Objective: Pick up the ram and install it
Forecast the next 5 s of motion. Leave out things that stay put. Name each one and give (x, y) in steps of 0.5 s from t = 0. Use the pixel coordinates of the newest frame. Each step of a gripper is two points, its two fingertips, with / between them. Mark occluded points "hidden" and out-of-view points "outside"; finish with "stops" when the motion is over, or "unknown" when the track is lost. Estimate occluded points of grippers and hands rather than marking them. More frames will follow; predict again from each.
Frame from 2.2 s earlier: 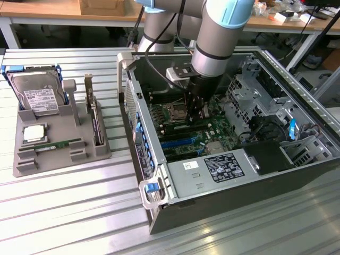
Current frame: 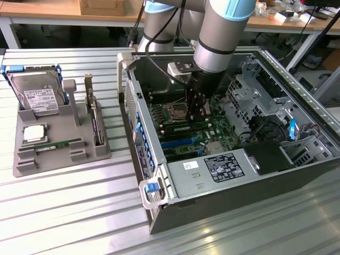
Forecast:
gripper: (189, 120)/(190, 123) (190, 121)/(190, 121) (200, 119)/(200, 119) (208, 118)/(208, 118) (215, 117)/(215, 117) (221, 116)/(221, 116) (224, 112)/(224, 112) (224, 112)/(224, 112) (222, 112)/(222, 112) (218, 114)/(218, 114) (212, 117)/(212, 117)

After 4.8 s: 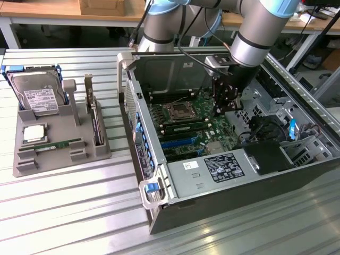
gripper: (214, 115)/(214, 116) (210, 119)/(210, 119) (209, 122)/(209, 122) (206, 120)/(206, 120) (191, 122)/(191, 122) (183, 123)/(183, 123) (174, 124)/(174, 124) (171, 126)/(172, 126) (171, 126)/(172, 126) (179, 122)/(179, 123) (191, 121)/(191, 121)

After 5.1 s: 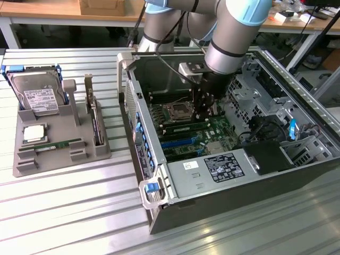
gripper: (194, 120)/(194, 121) (210, 118)/(210, 118) (217, 114)/(217, 114) (220, 109)/(220, 109) stops

